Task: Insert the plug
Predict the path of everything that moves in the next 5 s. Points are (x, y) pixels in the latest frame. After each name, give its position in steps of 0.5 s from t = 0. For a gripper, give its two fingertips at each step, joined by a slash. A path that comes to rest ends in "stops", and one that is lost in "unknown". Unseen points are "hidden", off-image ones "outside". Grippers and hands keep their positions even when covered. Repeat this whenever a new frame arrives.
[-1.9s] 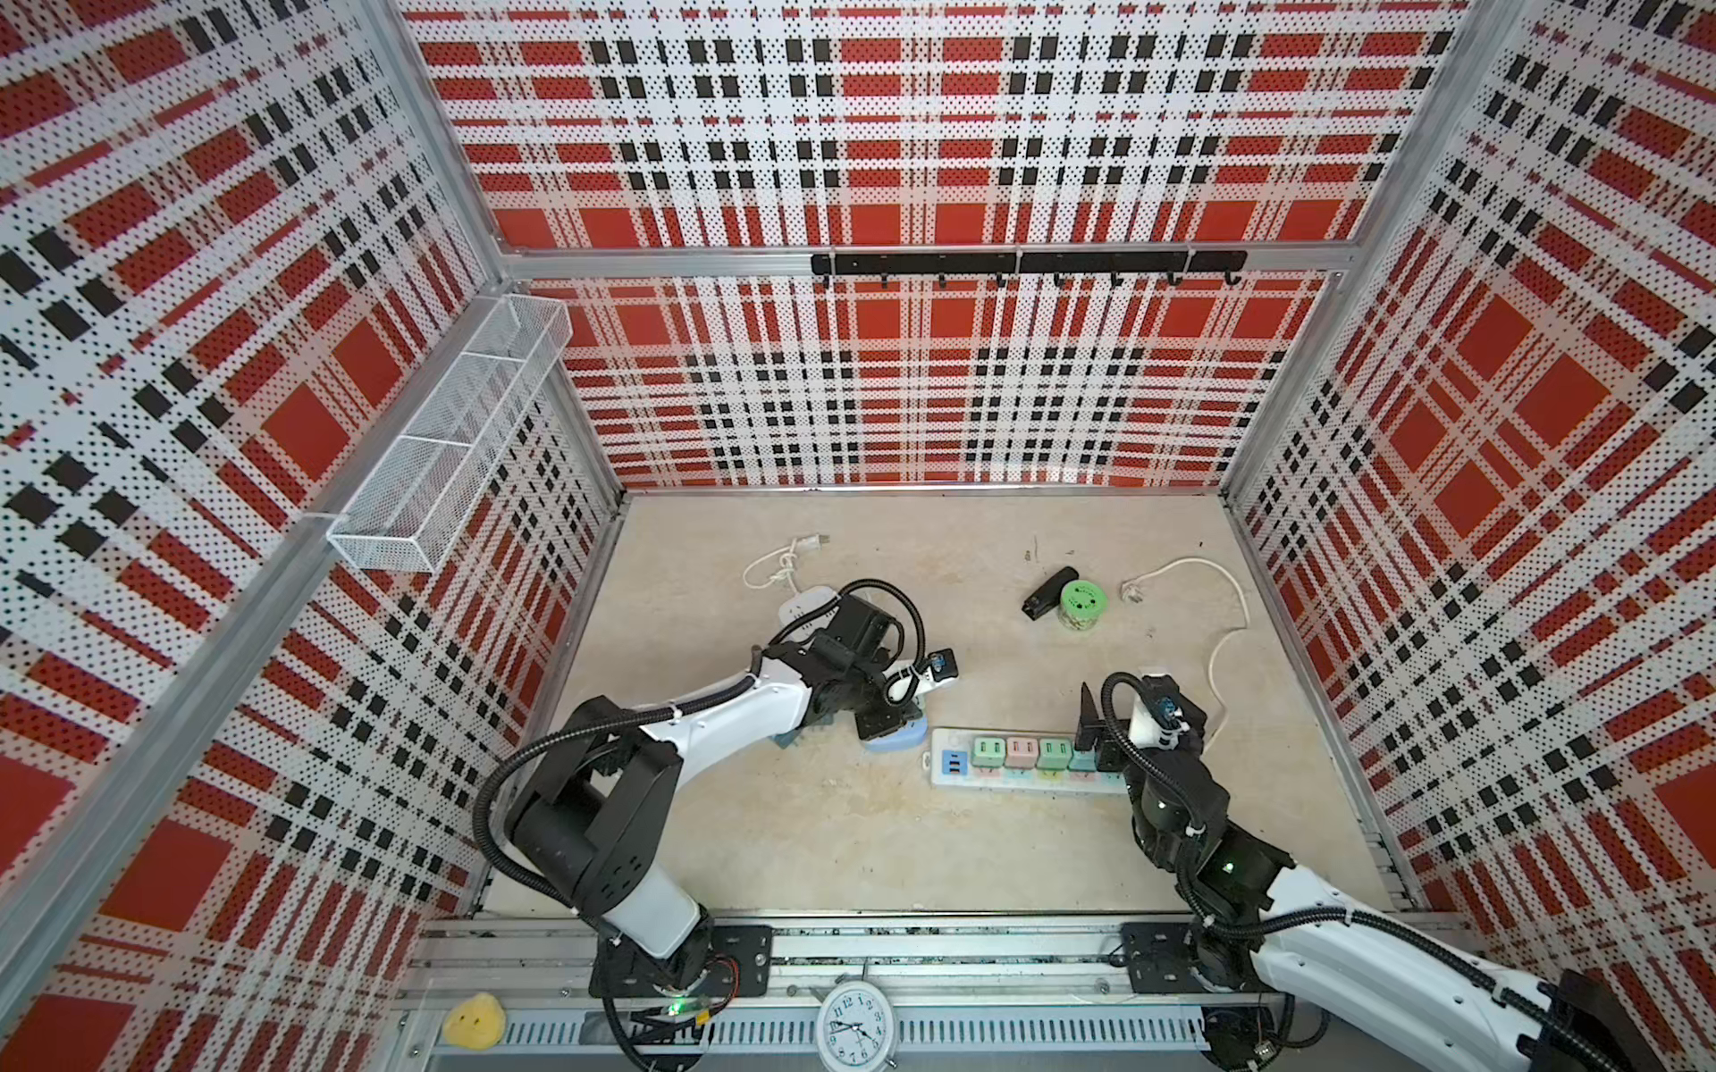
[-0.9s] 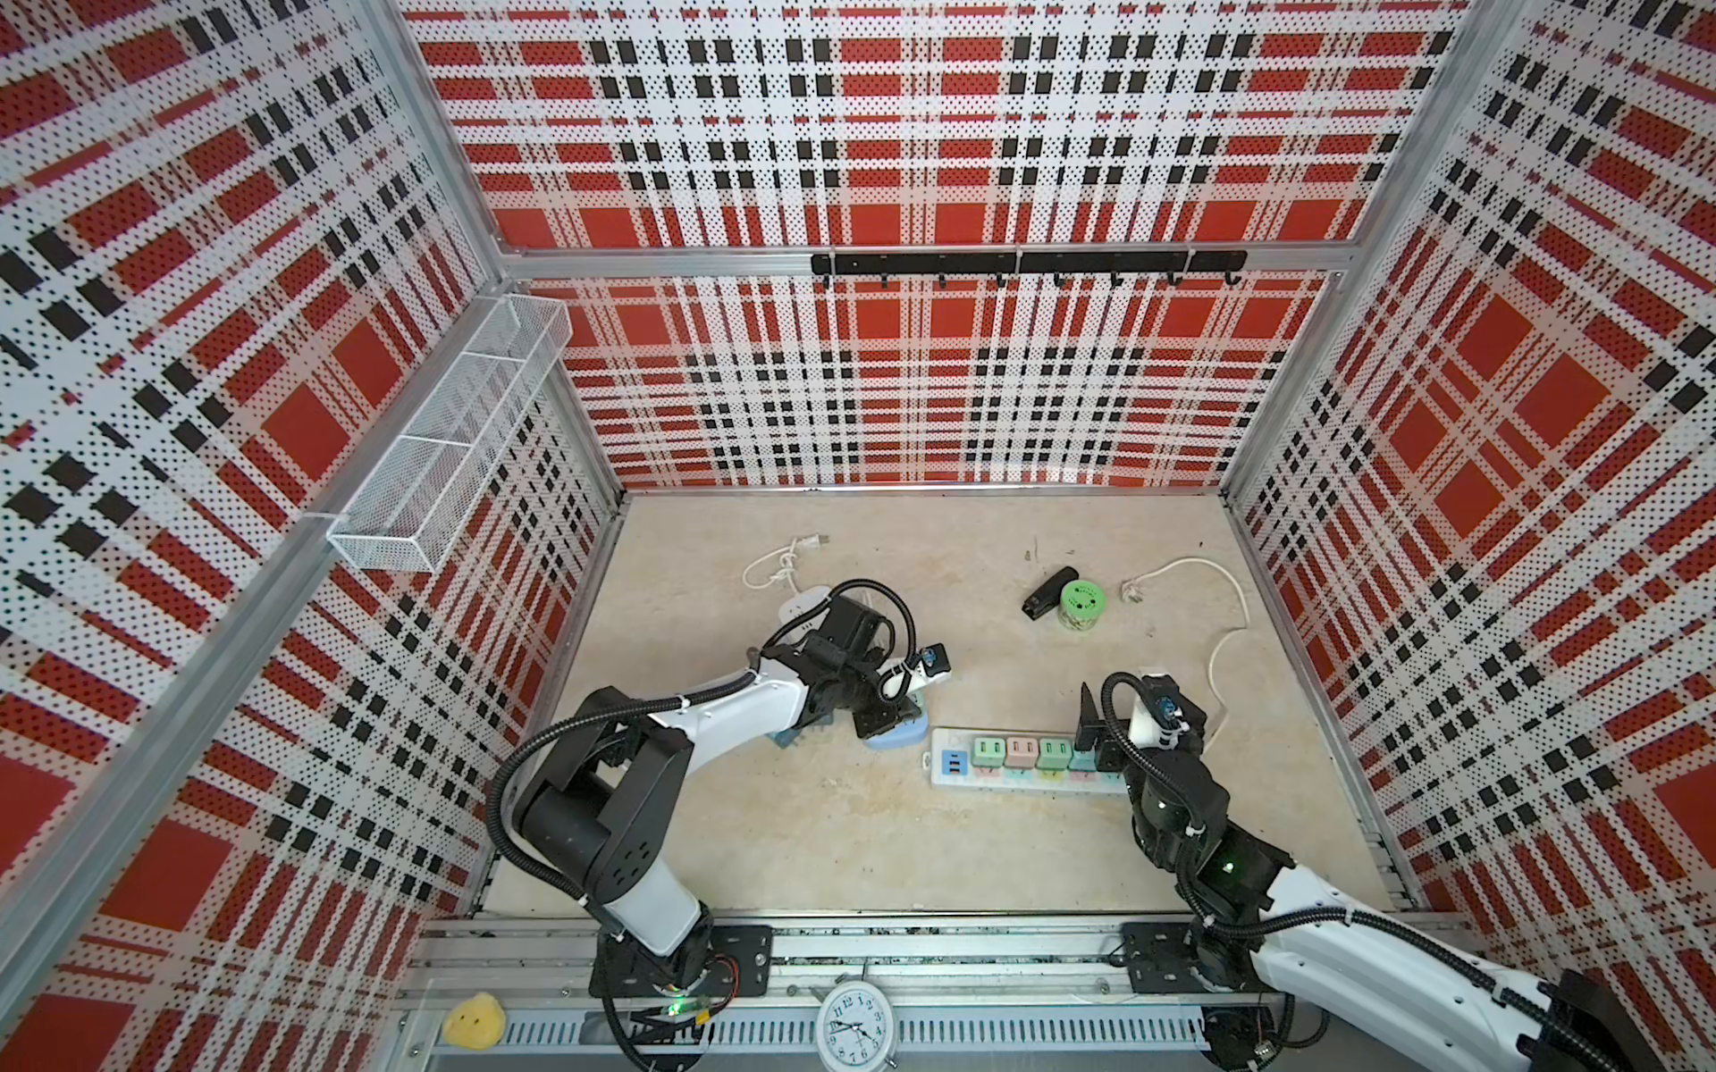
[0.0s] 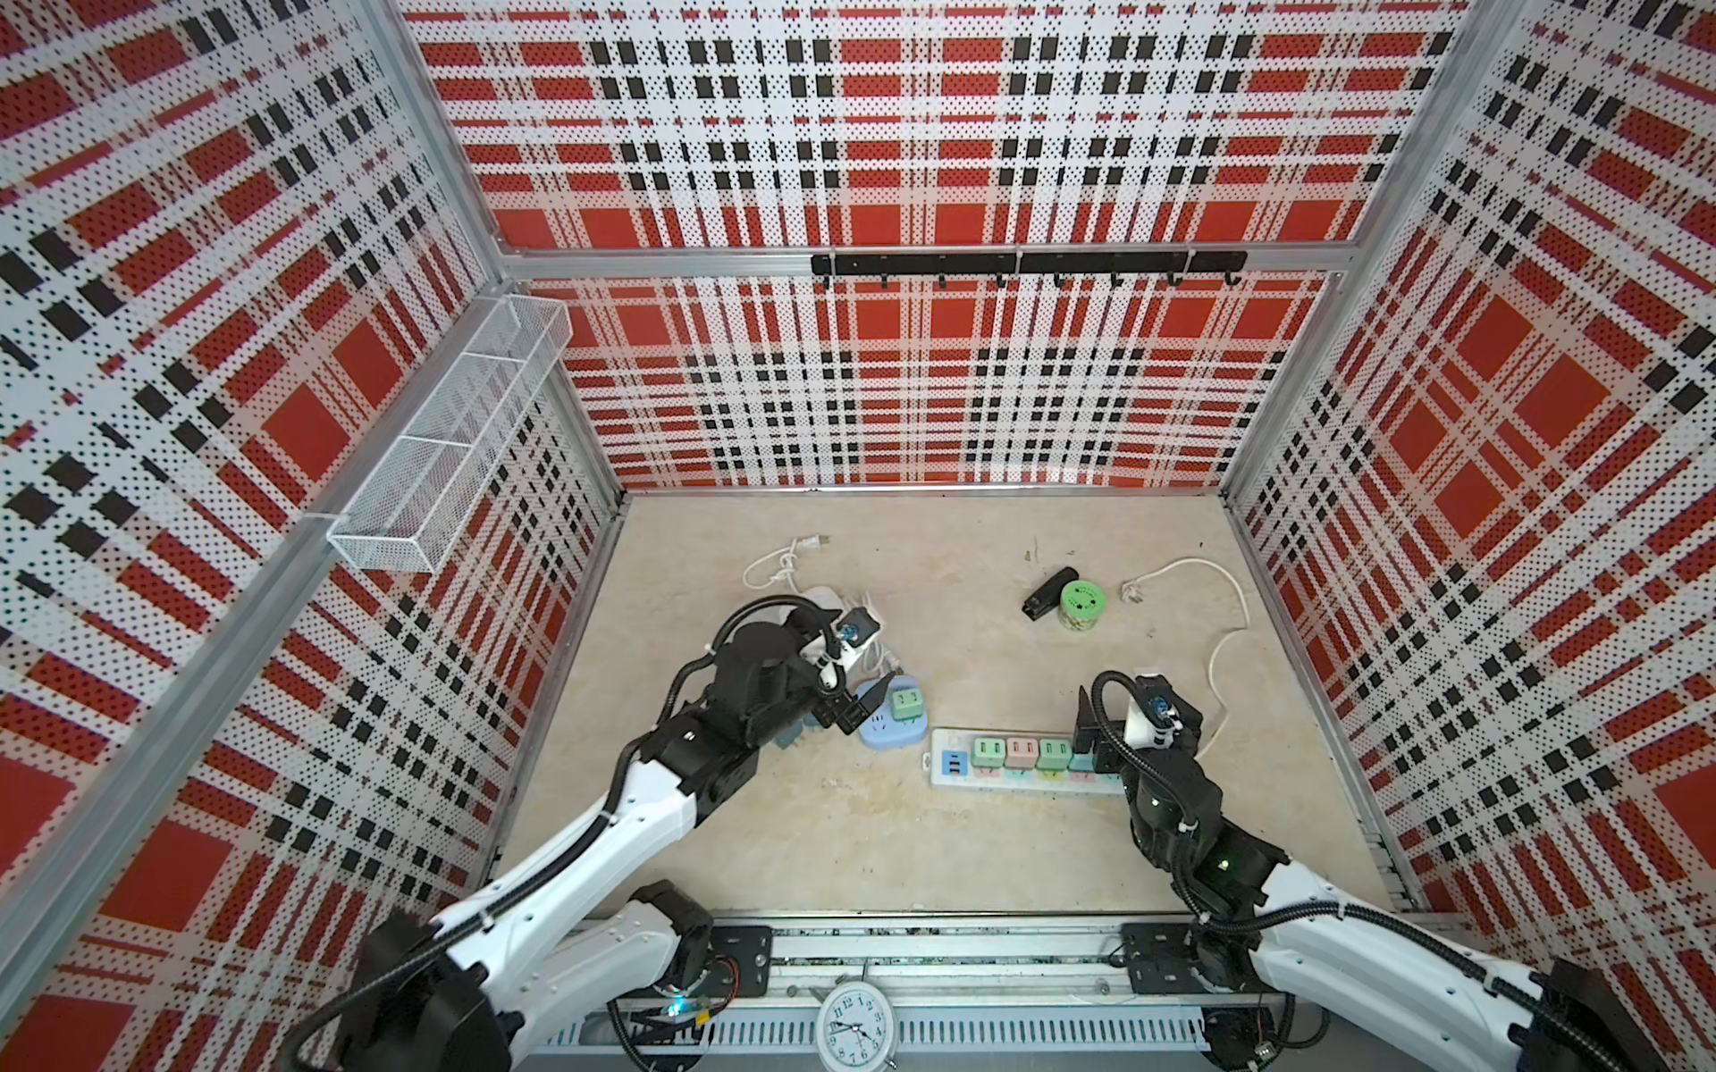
teal cube plug: hidden hidden (818, 710) (818, 710) (818, 710) hidden hidden hidden hidden hidden (810, 673)
left gripper: (850, 732)/(893, 675) (811, 691)/(855, 657) (772, 651)/(818, 638) (755, 643)/(807, 632) (703, 646)/(760, 635) (660, 654)/(719, 641) stops
right gripper: (1081, 686)/(1158, 681) (1039, 682)/(1110, 669) (998, 678)/(1062, 657) (898, 695)/(941, 670) (838, 709)/(865, 681) (800, 715)/(824, 688) (797, 722)/(819, 695) (799, 726)/(820, 699) (799, 726)/(820, 699) (797, 724)/(819, 698) (798, 696)/(818, 673)

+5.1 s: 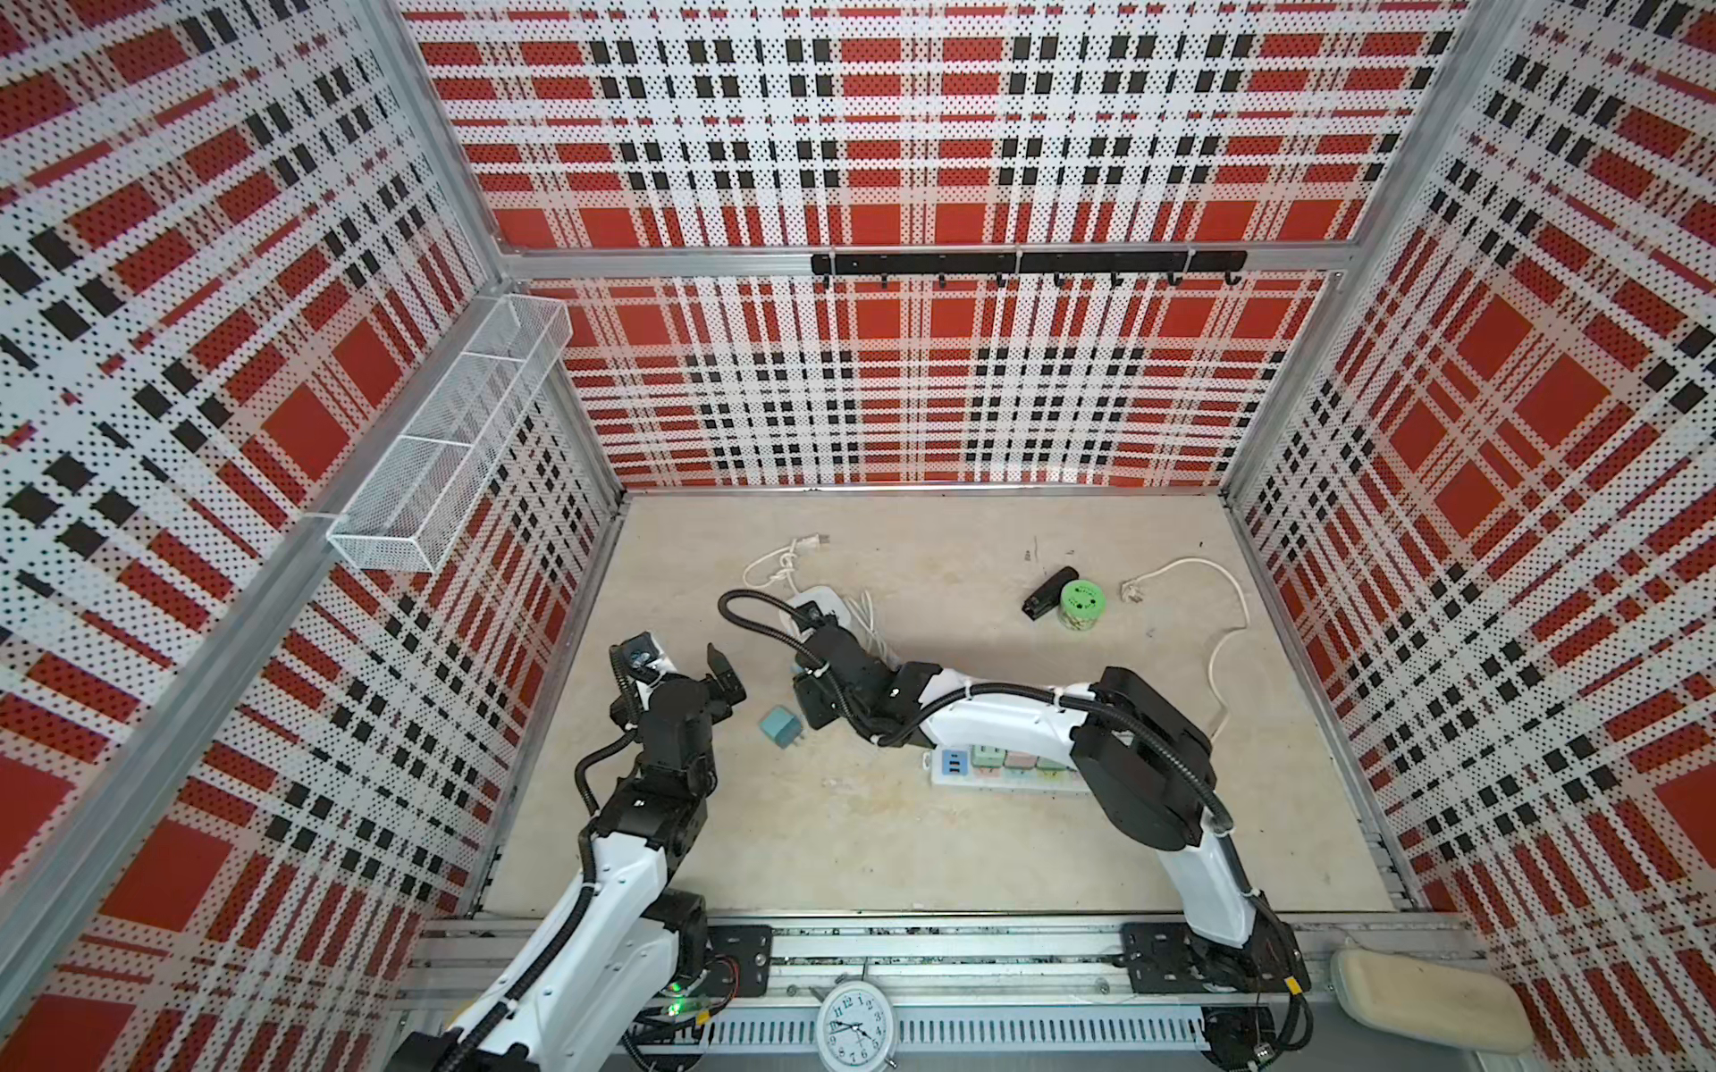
teal cube plug: (810, 673) (874, 660) (895, 662) (914, 666) (906, 679) (895, 689) (892, 687) (893, 679) (865, 664) (861, 678) hidden
left gripper: (652, 659)/(711, 643) (697, 666)/(748, 644) (757, 679)/(798, 645) (816, 692)/(847, 647) (863, 708)/(881, 662) (885, 711)/(895, 669) (892, 704)/(900, 672) (895, 695)/(903, 668) (870, 689)/(885, 667) (859, 709)/(878, 689) (867, 734)/(886, 709)
right gripper: (799, 686)/(818, 665) (864, 673)/(888, 652) (884, 676)/(911, 654) (903, 679)/(932, 657) (895, 692)/(919, 669) (886, 700)/(907, 676) (884, 700)/(906, 674) (883, 711)/(918, 663) (896, 713)/(955, 653) (957, 674)/(1030, 630) (1047, 633)/(1129, 621)

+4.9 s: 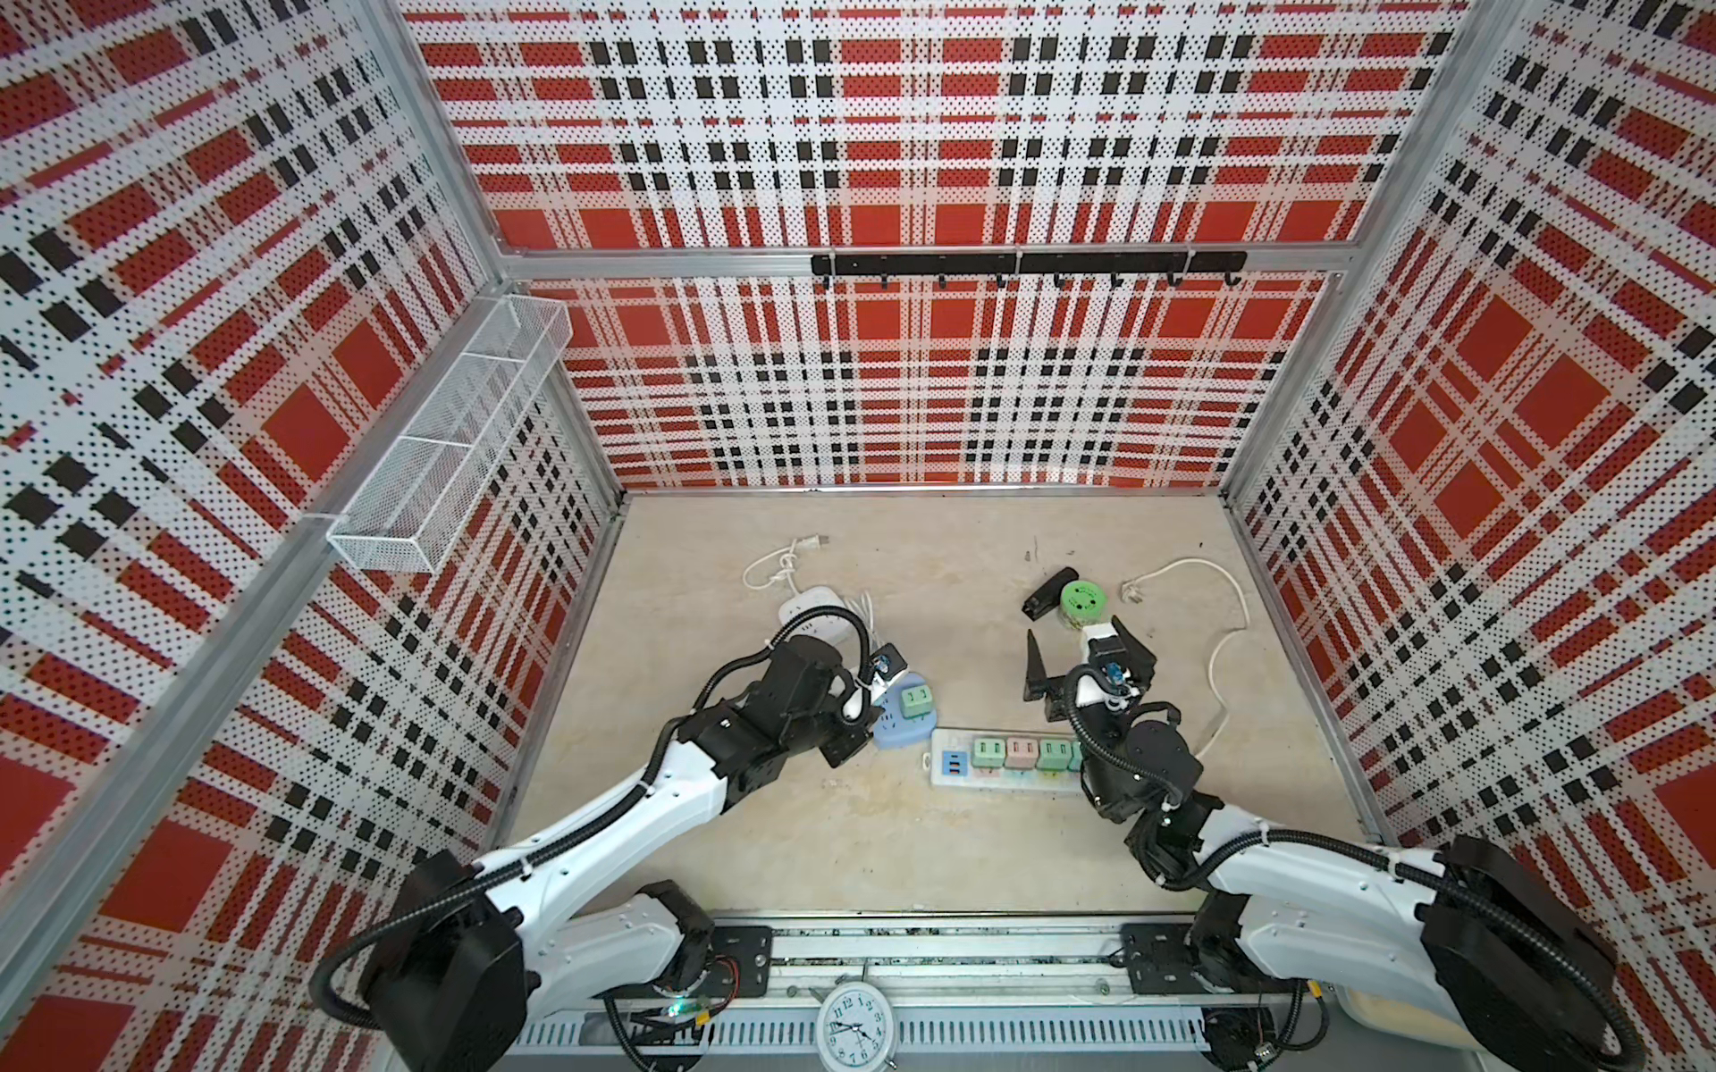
blue square socket block: (901, 708) (901, 710) (901, 710) (901, 710) (901, 710) (905, 710) (906, 708) (921, 701) (938, 694) stops
light green cube plug: (914, 699) (914, 699) (914, 699) (914, 699) (914, 699) hidden (925, 697) (937, 687) (952, 675) stops
left gripper: (863, 734)/(882, 710) (877, 732)/(898, 708) (877, 726)/(898, 705) (871, 721)/(893, 699) (867, 719)/(888, 697) (902, 725)/(926, 703) (895, 722)/(919, 696) (908, 720)/(932, 693) (925, 718)/(949, 691) stops
right gripper: (1030, 632)/(1113, 616) (1097, 635)/(1174, 635) (1097, 651)/(1180, 654) (1102, 649)/(1188, 657) stops

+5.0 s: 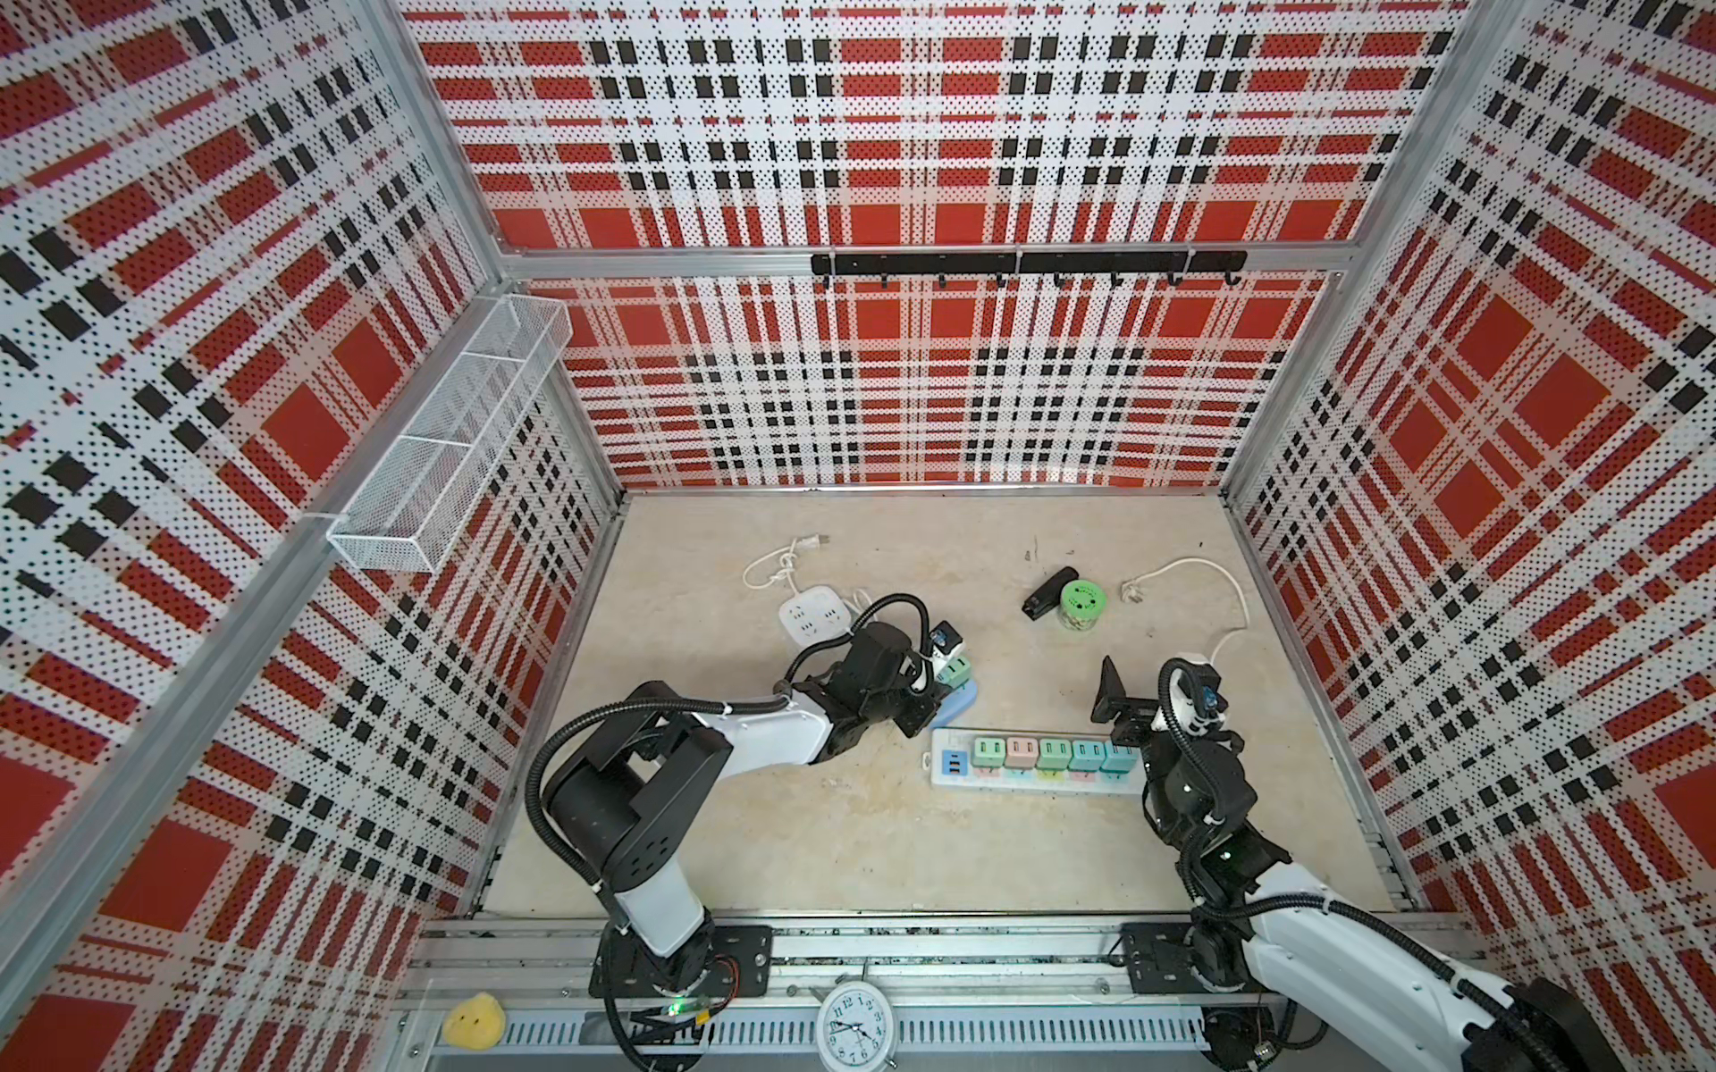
white square socket block: (812, 616) (812, 616) (812, 616) hidden hidden (813, 617) (821, 623) (834, 629) (847, 635) (861, 667) (883, 677)
left gripper: (925, 710)/(947, 686) (925, 707)/(947, 683) (918, 701)/(942, 671) (881, 682)/(921, 623) (833, 623)/(870, 582) (795, 575)/(829, 556) (815, 605)/(856, 584) (830, 616)/(870, 598) (845, 627)/(885, 611) (861, 662)/(901, 651) (879, 677)/(919, 668)

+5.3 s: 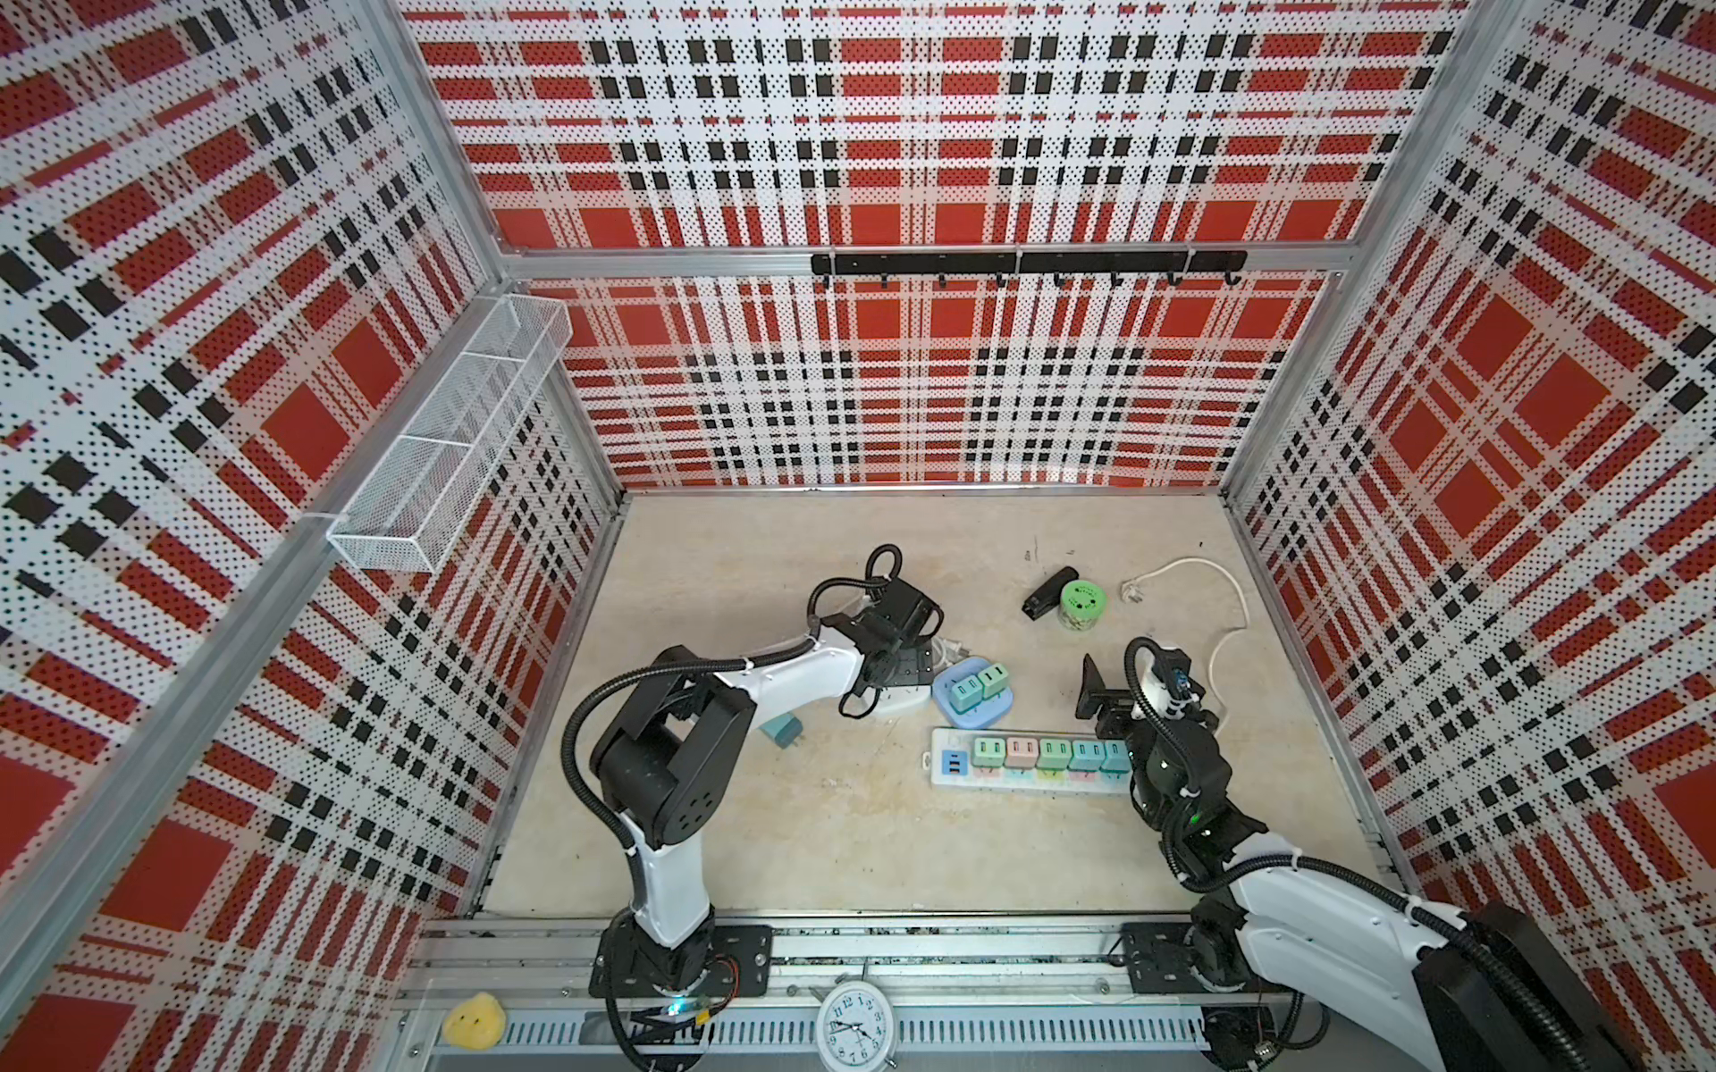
teal cube plug: (780, 726) (780, 726) (780, 726) (780, 726) (780, 726) (777, 728) (771, 730) (774, 730) (809, 720) (851, 706) (898, 690)
left gripper: (890, 686)/(930, 678) (833, 669)/(868, 653) (744, 695)/(770, 664) (715, 712)/(740, 682) (701, 712)/(722, 685) (692, 714)/(711, 690) (689, 716)/(708, 692) (687, 717)/(706, 693) (690, 712)/(711, 686) (738, 697)/(765, 681) (816, 676)/(853, 677)
right gripper: (1086, 654)/(1174, 654) (1077, 644)/(1160, 639) (1013, 646)/(1078, 630) (898, 684)/(942, 660) (823, 706)/(856, 678) (791, 720)/(820, 692) (773, 735)/(798, 707) (766, 746)/(788, 717) (803, 736)/(825, 708) (845, 722)/(867, 695) (891, 706)/(914, 679)

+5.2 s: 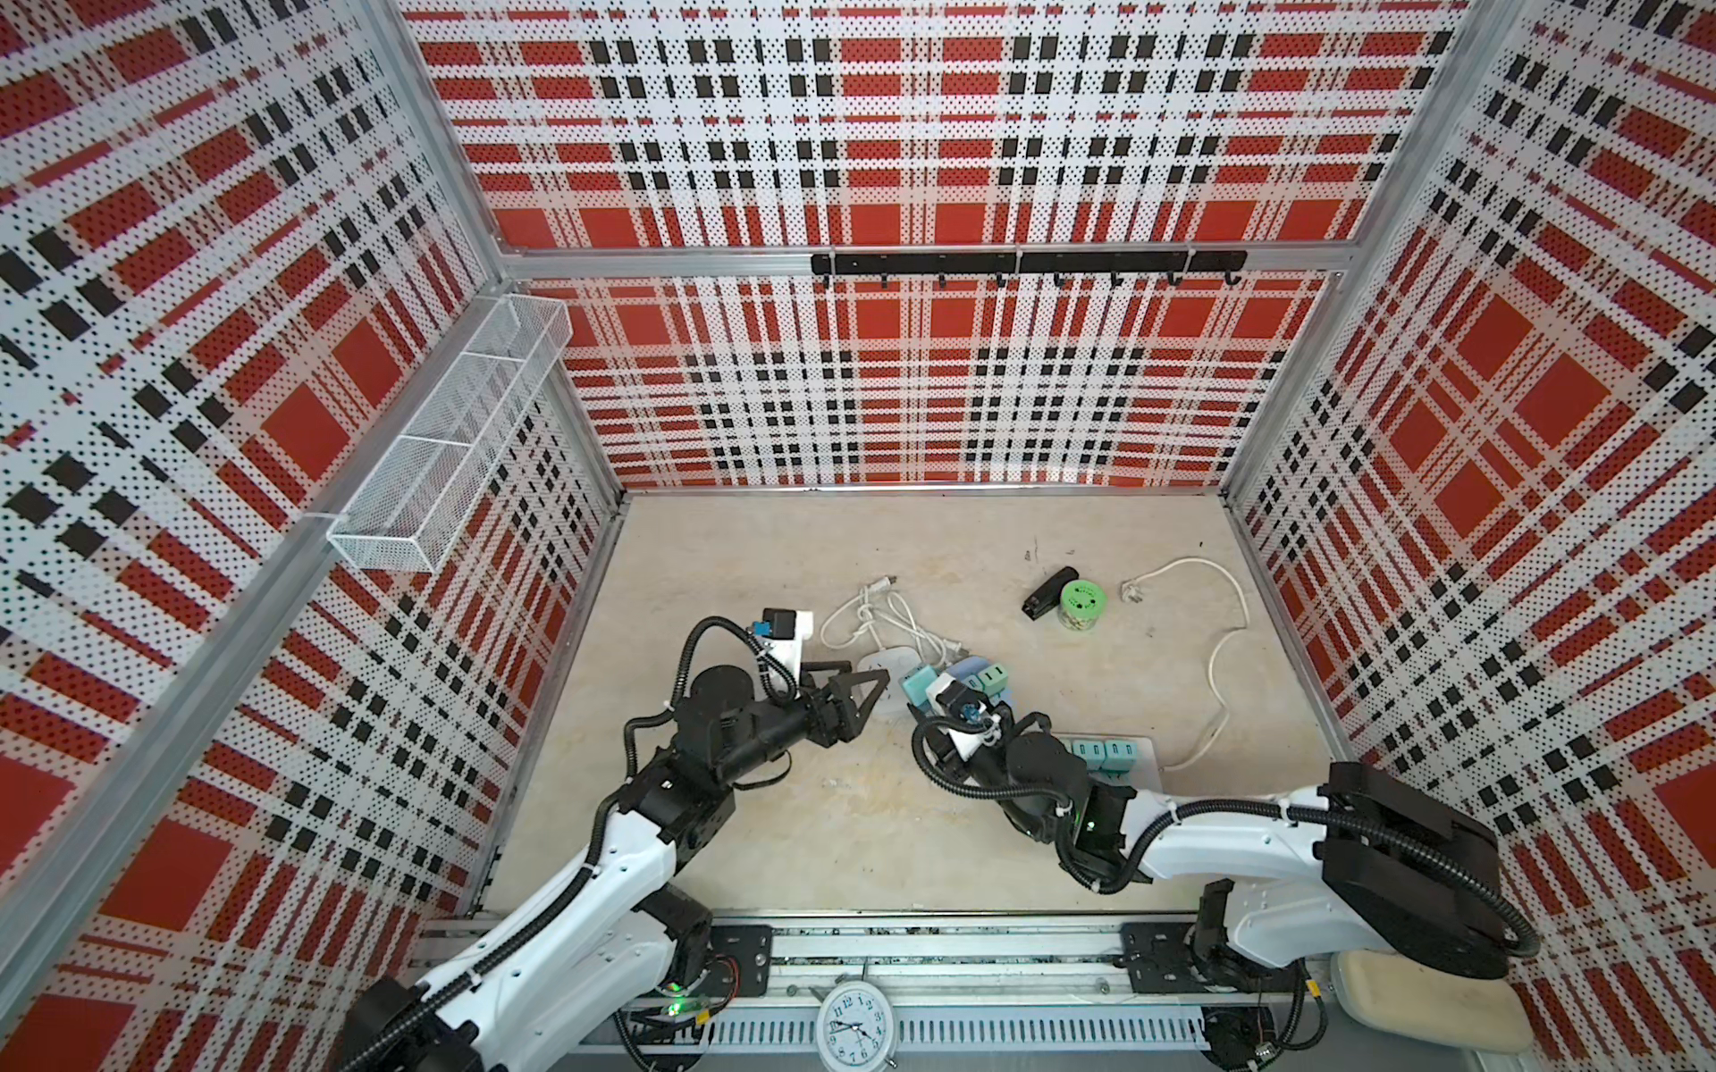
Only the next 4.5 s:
teal cube plug: (917, 683) (926, 699) (925, 702) (917, 694) (879, 670) (885, 675) (889, 672) (895, 667) (904, 659) (909, 661)
left gripper: (847, 667)/(888, 675) (897, 674)/(921, 702) (919, 681)/(928, 714) (928, 678)/(925, 705) (879, 665)/(901, 678) (893, 667)/(914, 683) (896, 664)/(916, 680) (900, 659)/(919, 675) (906, 651)/(927, 664) (910, 651)/(931, 667)
right gripper: (909, 699)/(933, 673) (914, 713)/(941, 687) (914, 717)/(943, 689) (906, 737)/(968, 670) (976, 694)/(1048, 646) (1078, 649)/(1161, 646) (1084, 655)/(1170, 653) stops

